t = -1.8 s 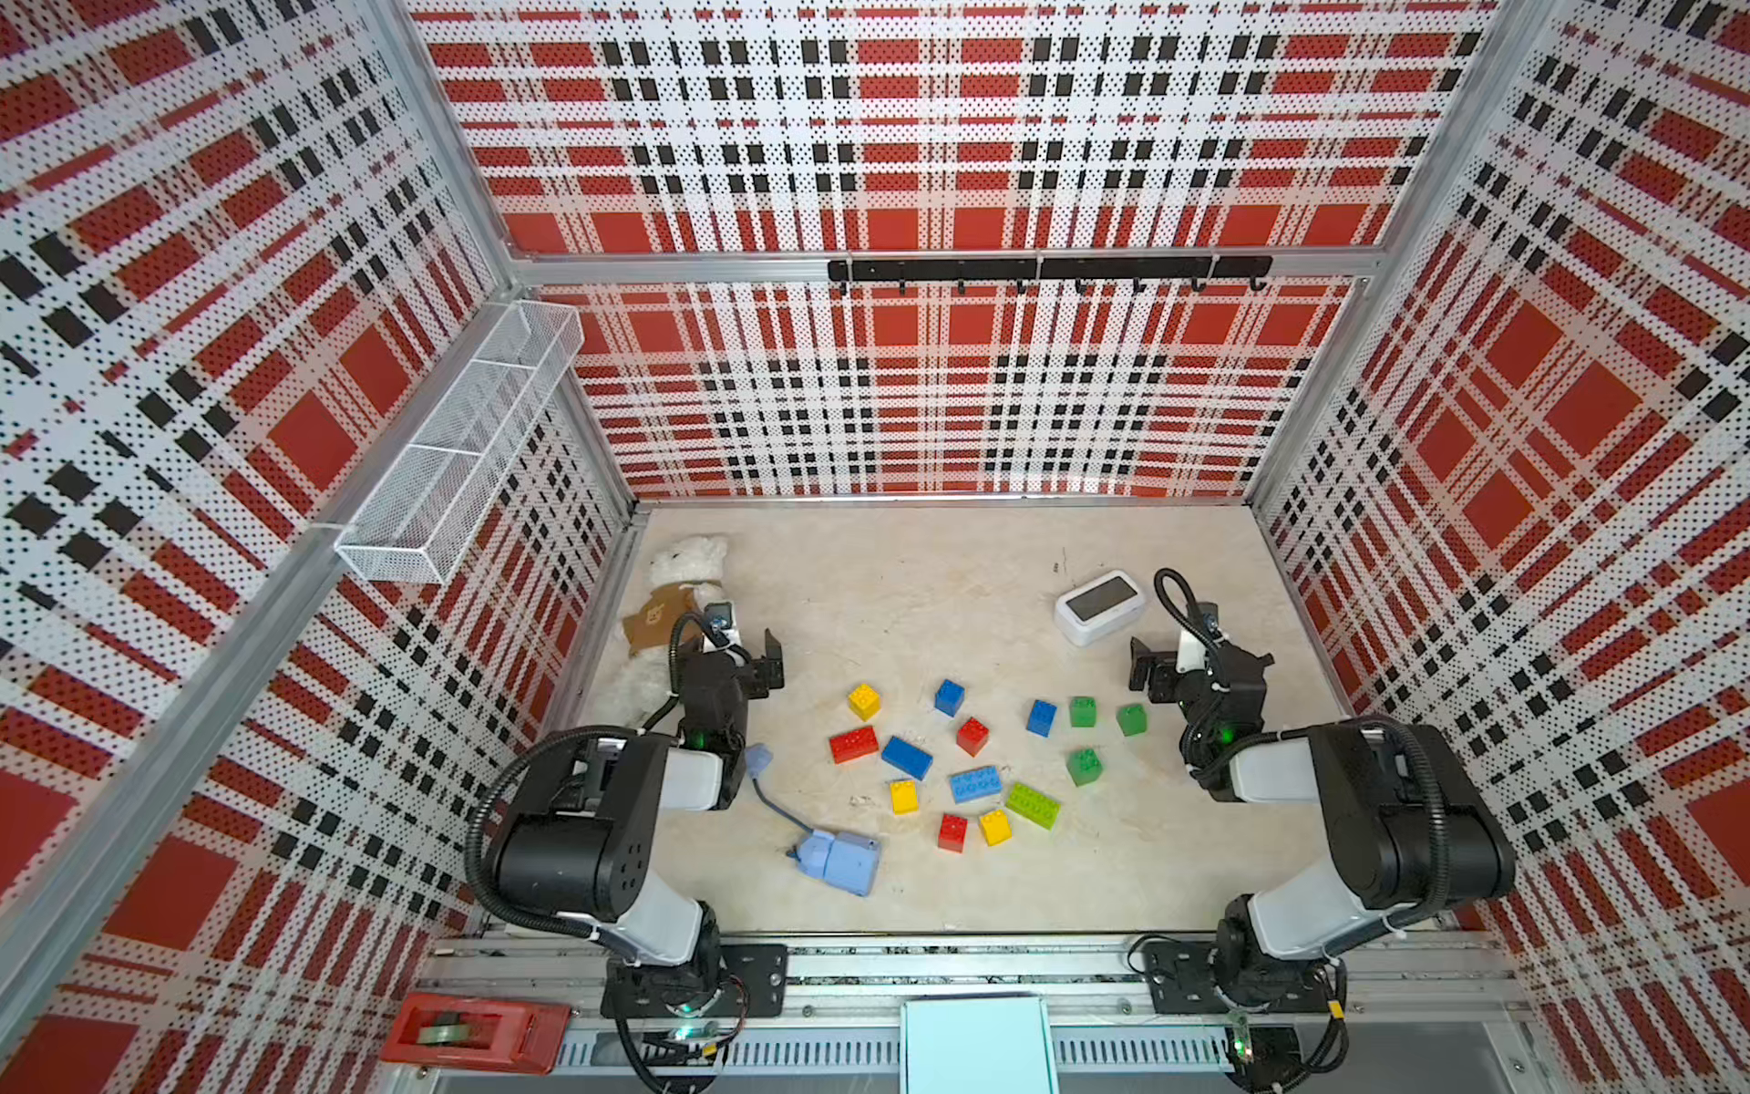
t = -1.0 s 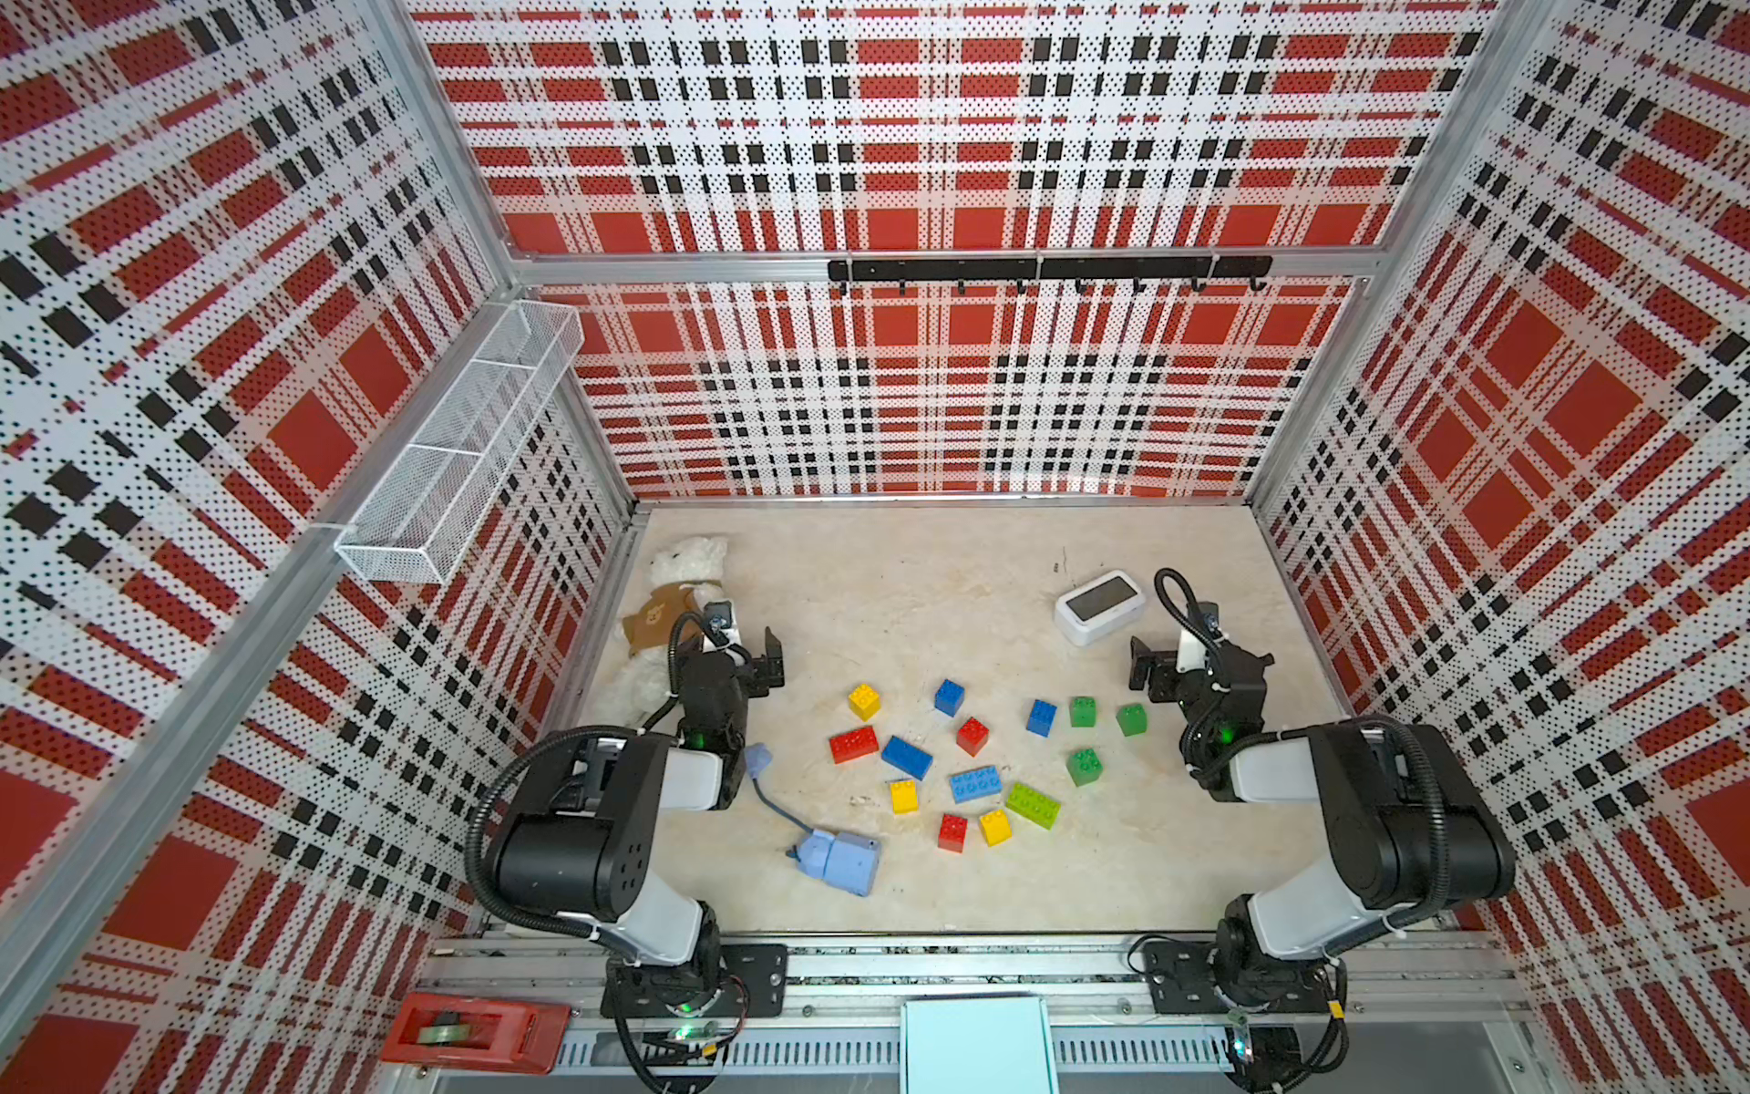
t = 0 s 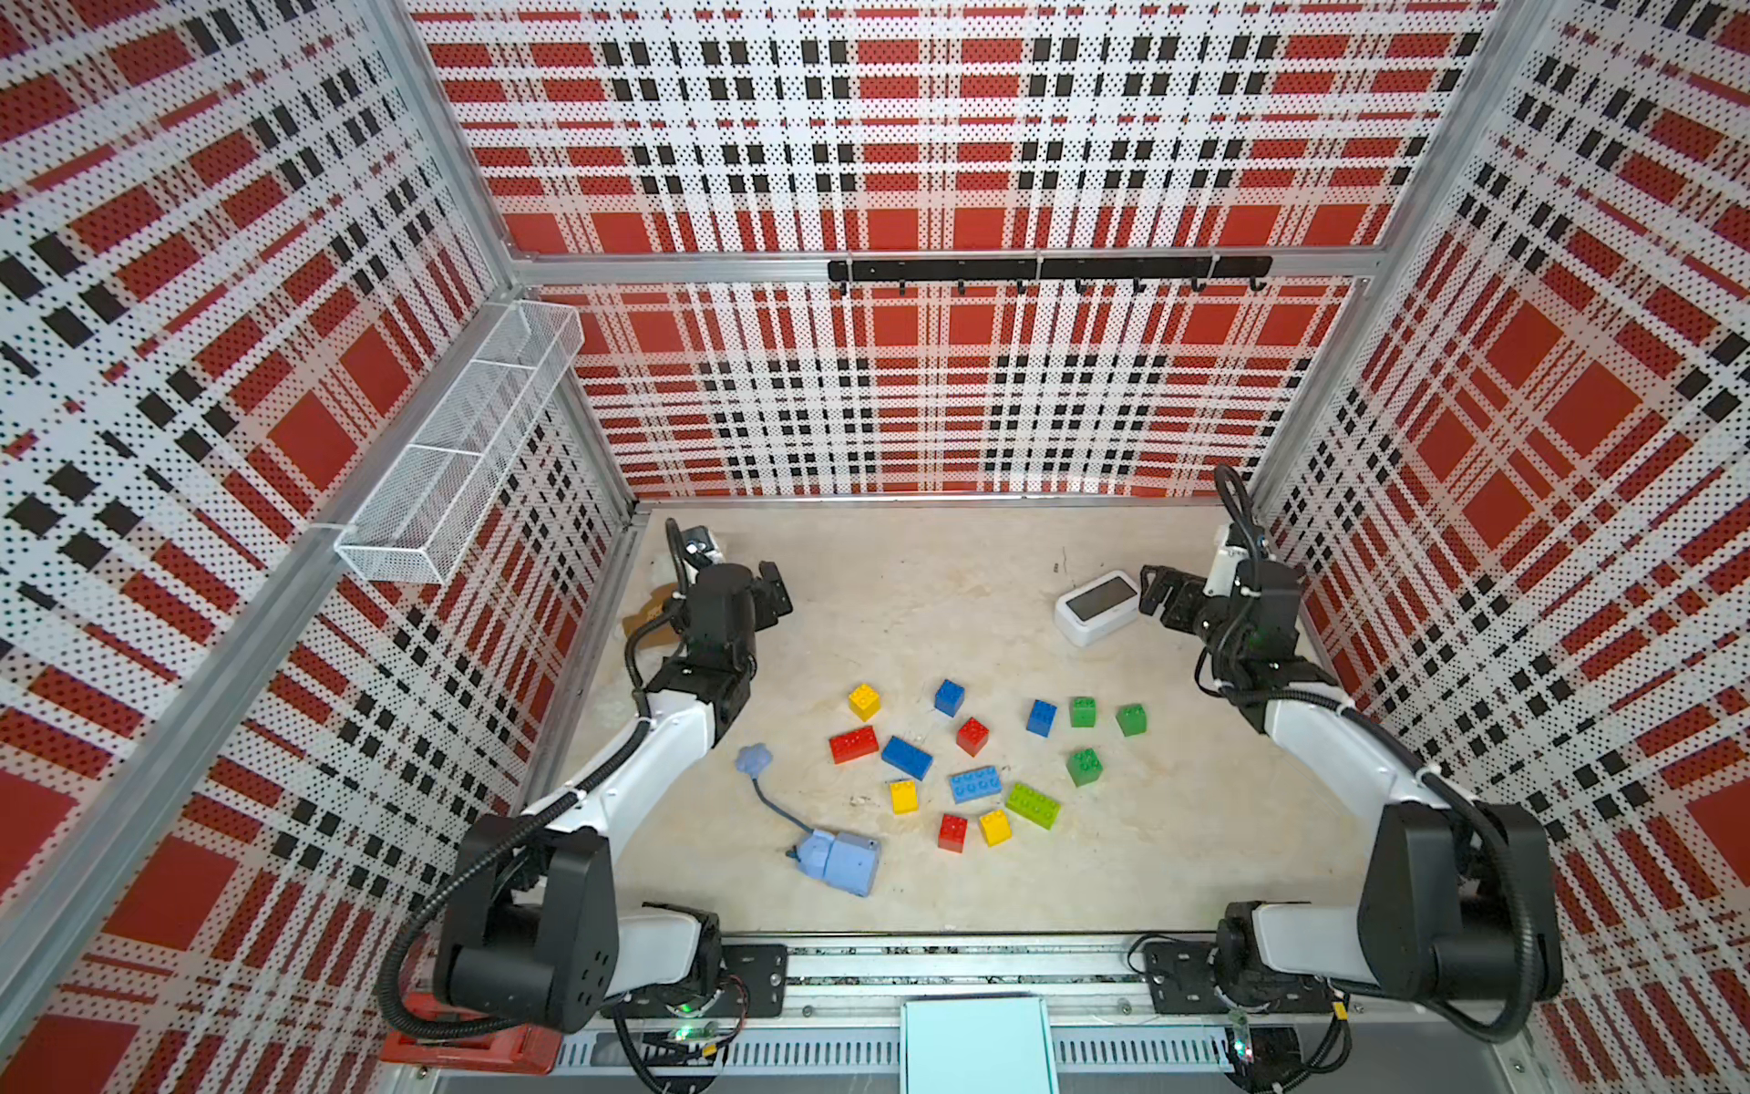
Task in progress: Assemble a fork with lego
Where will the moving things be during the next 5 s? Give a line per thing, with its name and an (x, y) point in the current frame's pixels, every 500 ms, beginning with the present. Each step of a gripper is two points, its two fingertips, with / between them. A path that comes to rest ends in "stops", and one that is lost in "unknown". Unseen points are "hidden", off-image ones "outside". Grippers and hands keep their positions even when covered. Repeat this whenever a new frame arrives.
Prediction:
small green brick: (1083, 766) (1083, 766) (1083, 766) (1083, 766) hidden (1083, 766) (1083, 766) (1083, 766) (1061, 720) (1047, 707) (1042, 706)
robot's left gripper: (693, 591)/(762, 567) (781, 636)/(845, 618) (905, 670)/(971, 676) (932, 704)/(995, 710) (922, 676)/(987, 687) (929, 669)/(993, 678) (958, 687)/(1017, 701) (966, 709)/(1024, 725) (942, 677)/(996, 678) stops
robot's right gripper: (1145, 569)/(1205, 586) (1053, 644)/(1105, 652) (1055, 740)/(1100, 739) (1062, 760)/(1108, 757) (1066, 768)/(1101, 765) (1075, 743)/(1099, 743) (1066, 739)/(1105, 741) (1073, 761)/(1095, 761) (1057, 705)/(1079, 711) (1035, 687)/(1055, 696) (1036, 693)/(1057, 702)

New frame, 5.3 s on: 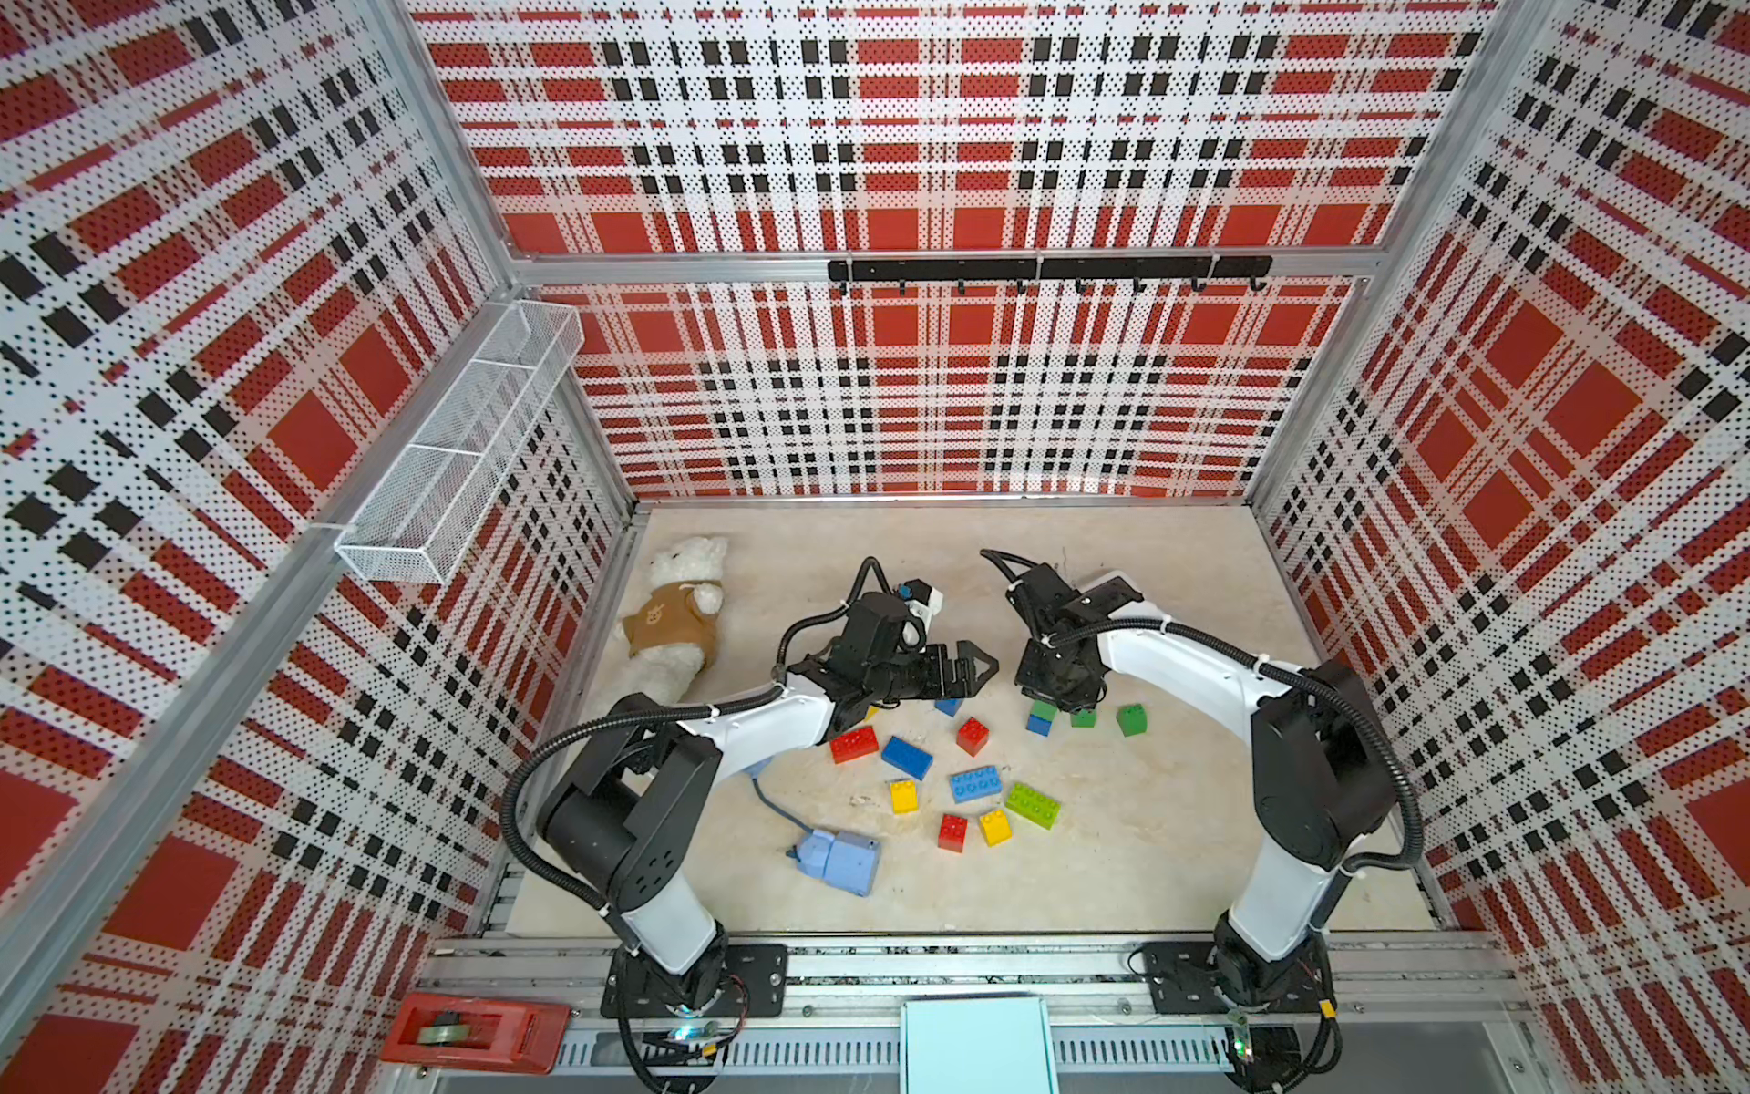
robot's left gripper: (947, 670)/(997, 667) (937, 674)/(987, 670) (928, 669)/(979, 664) (895, 668)/(948, 661) (876, 659)/(932, 650) (906, 666)/(971, 677) (902, 685)/(965, 700) (902, 714)/(964, 726) (889, 714)/(951, 723) stops
robot's right gripper: (1035, 694)/(1056, 702) (1032, 698)/(1054, 705) (1029, 702)/(1051, 709) (1013, 693)/(1035, 694) (981, 689)/(1032, 687) (1013, 709)/(1069, 703) (1022, 788)/(1068, 770) (1022, 806)/(1060, 788) (1018, 819)/(1046, 803) stops

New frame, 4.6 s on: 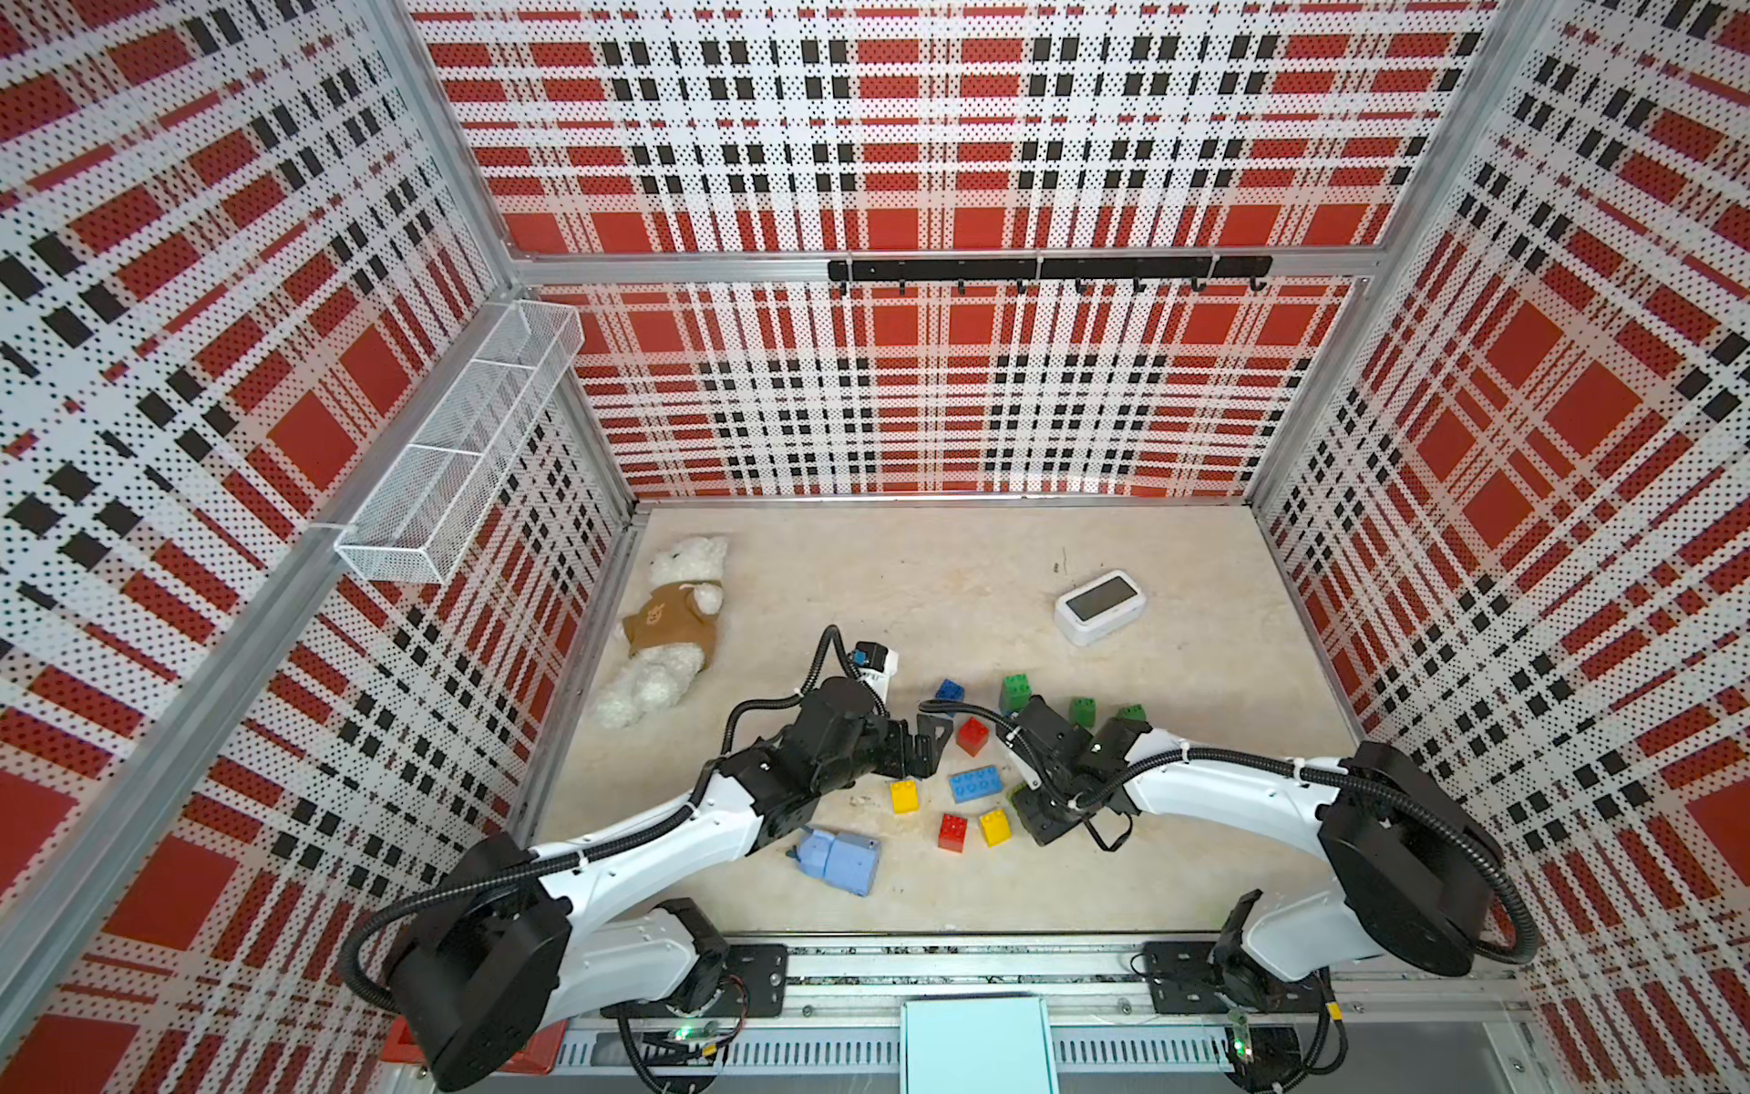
long lime brick: hidden hidden (1075, 686) (1055, 675) (1022, 657) (1014, 659) (1013, 661) (1010, 662) hidden hidden hidden
robot's left gripper: (889, 716)/(950, 725) (888, 715)/(949, 724) (909, 685)/(970, 693) (930, 661)/(985, 659) stops
robot's right gripper: (1024, 822)/(1048, 807) (1030, 822)/(1049, 810) (1044, 759)/(1067, 753) (1027, 651)/(1049, 653) (1007, 663)/(1029, 663) (1004, 667)/(1025, 665) stops

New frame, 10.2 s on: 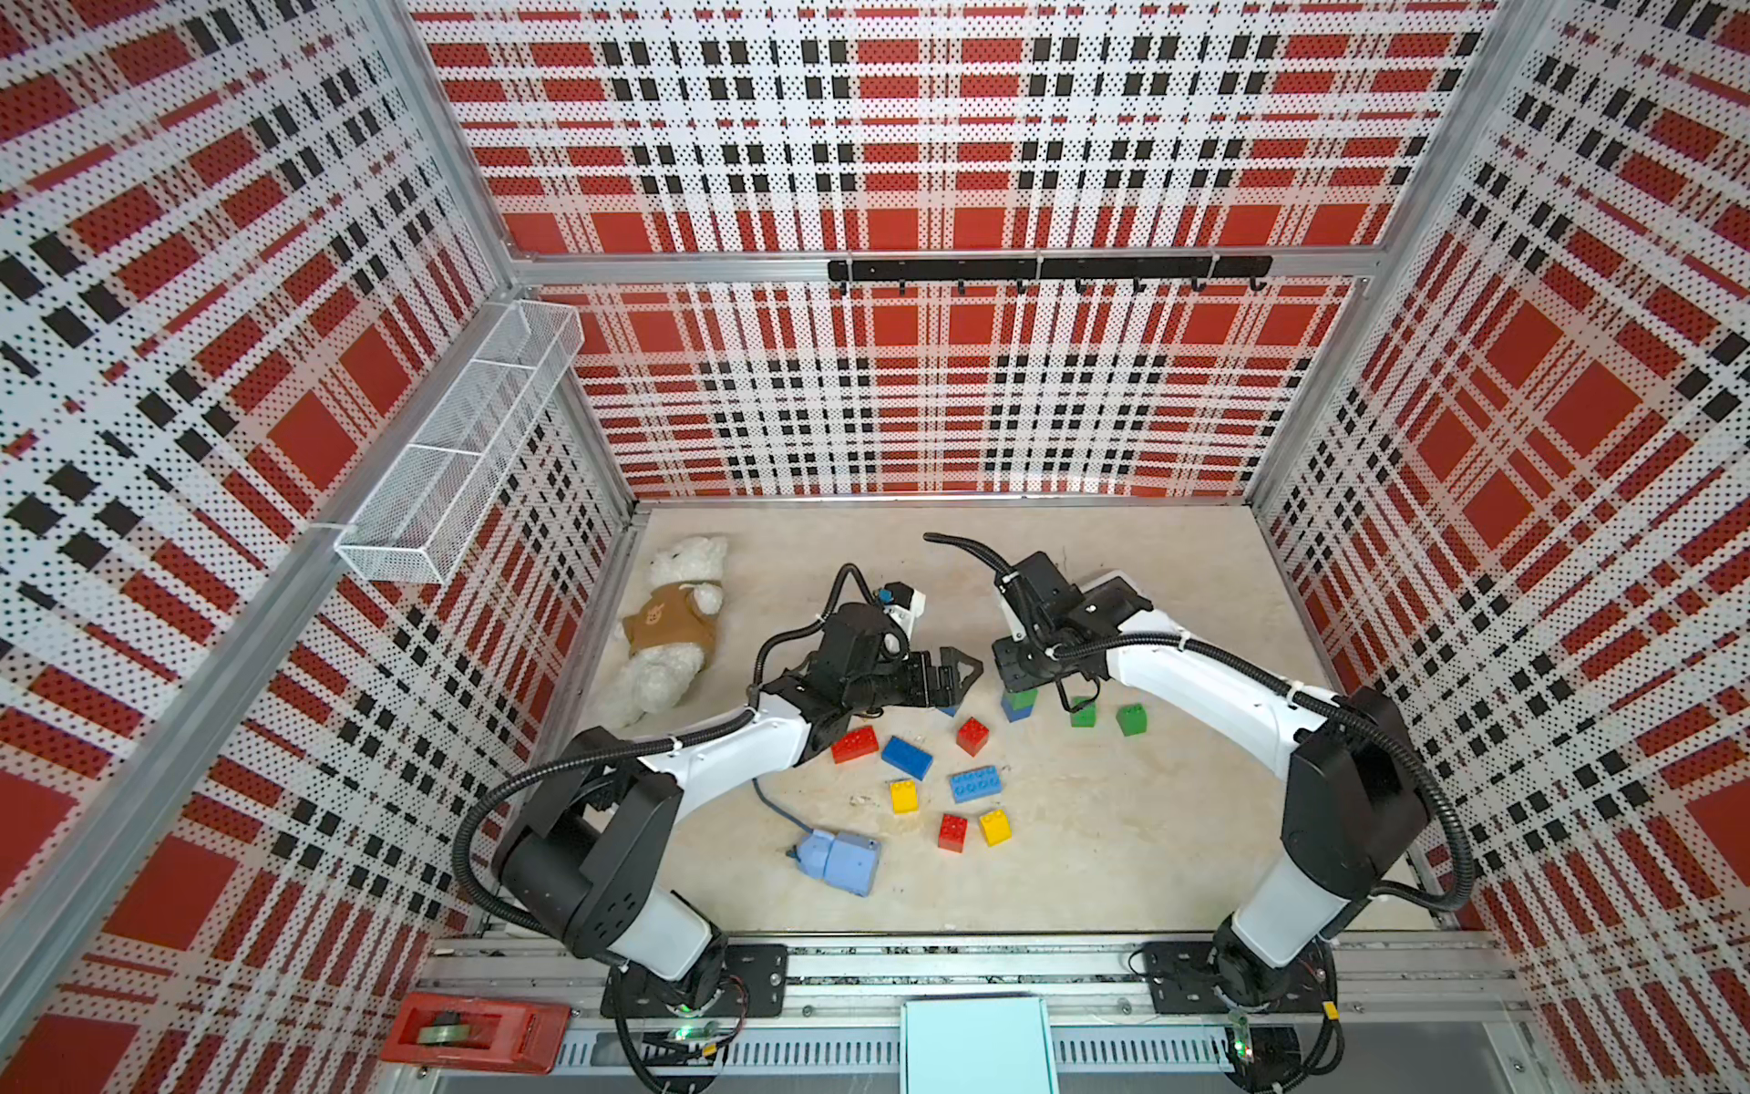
robot's left gripper: (932, 668)/(982, 668) (920, 660)/(970, 658) (920, 661)/(970, 658) (920, 655)/(969, 653) (873, 689)/(926, 684) (827, 714)/(880, 700) (852, 737)/(899, 730) stops
robot's right gripper: (1006, 669)/(1026, 663) (998, 663)/(1017, 655) (990, 665)/(1017, 653) (988, 648)/(1034, 630) (957, 703)/(992, 657) (941, 721)/(964, 670) (961, 803)/(956, 755) (965, 809)/(957, 766) (967, 802)/(960, 770) stops

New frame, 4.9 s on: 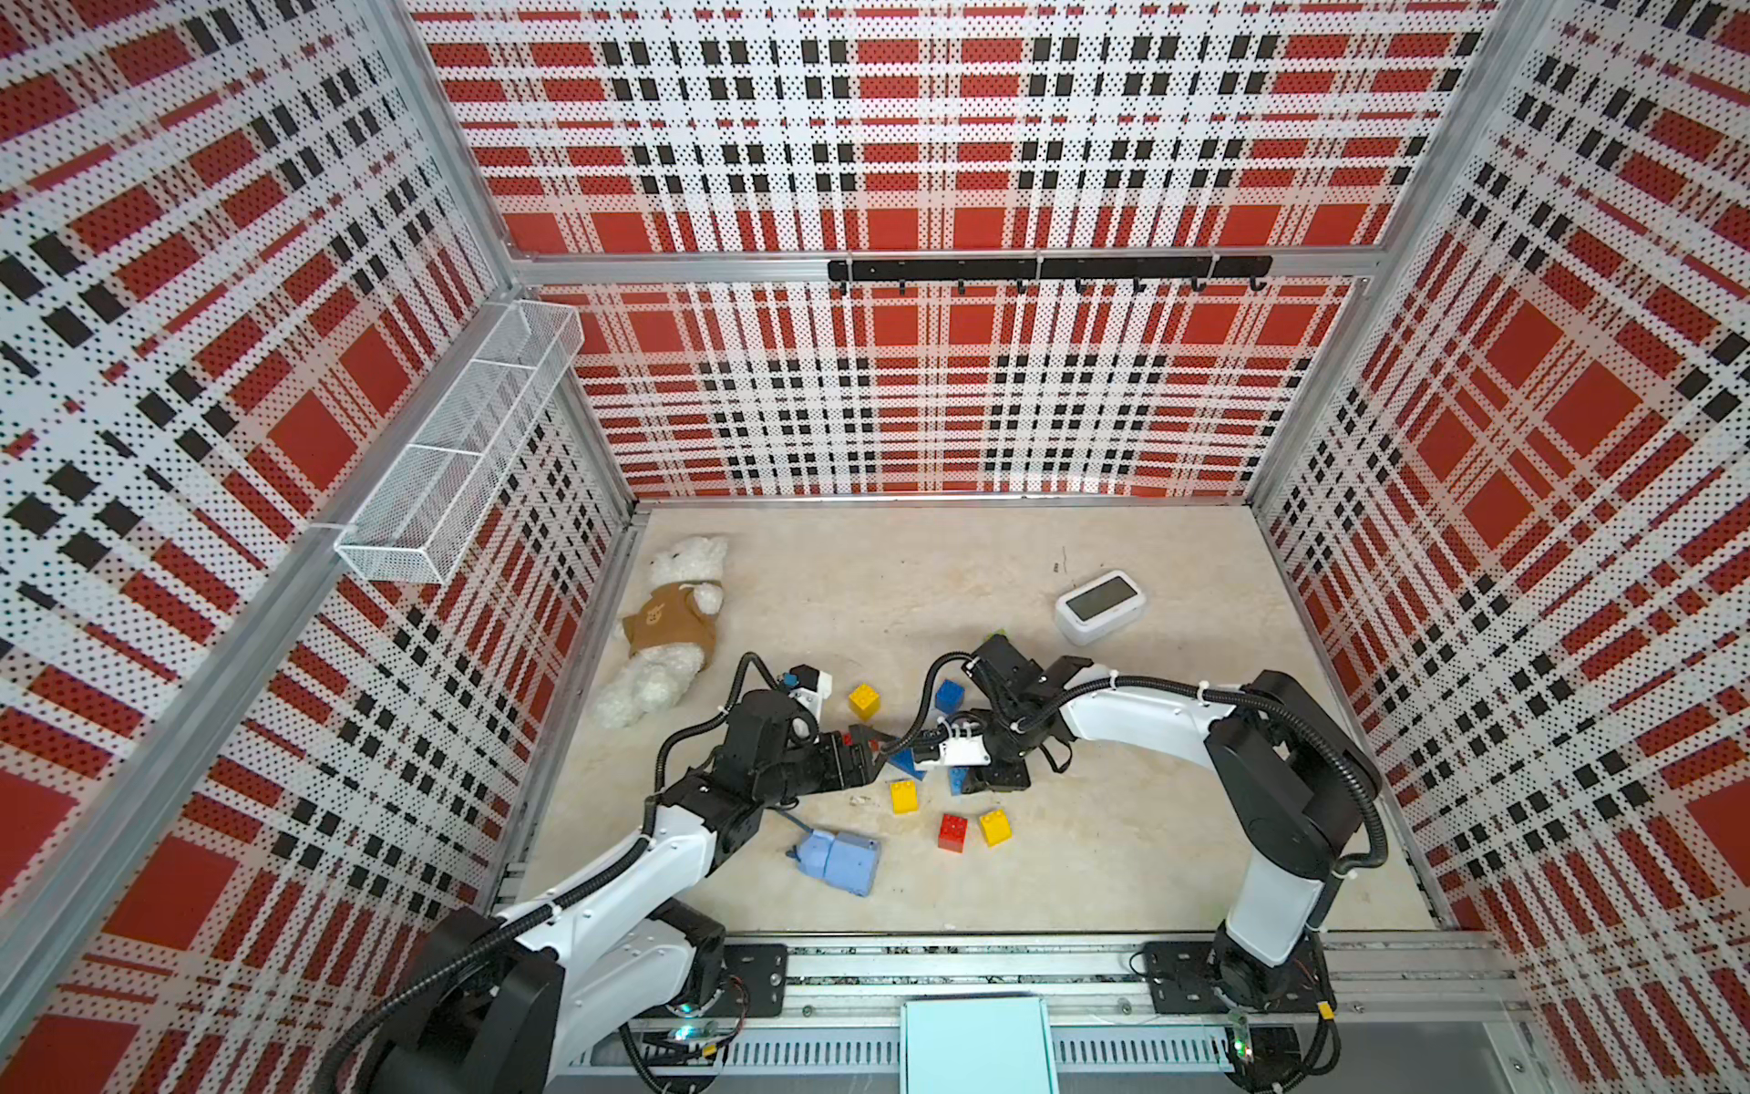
long light blue brick: (974, 777) (1012, 742) (1051, 707) (1048, 697) (1036, 694) stops
robot's left gripper: (849, 752)/(894, 743) (872, 693)/(919, 690) (936, 699)/(983, 701) (929, 690)/(977, 687) (924, 680)/(970, 675) (927, 679)/(972, 674) (930, 675)/(975, 671) (931, 676)/(975, 672) (931, 677)/(975, 672) (931, 677)/(975, 672) (942, 685)/(991, 688)
robot's right gripper: (964, 792)/(960, 770) (968, 752)/(971, 727) (1035, 687)/(1053, 676) (1021, 683)/(1040, 674) (1014, 680)/(1033, 672) (1013, 682)/(1033, 674) (1012, 681)/(1032, 673) (1011, 683)/(1030, 675) (1010, 683)/(1029, 674) (998, 674)/(1035, 659) (1016, 675)/(1048, 667)

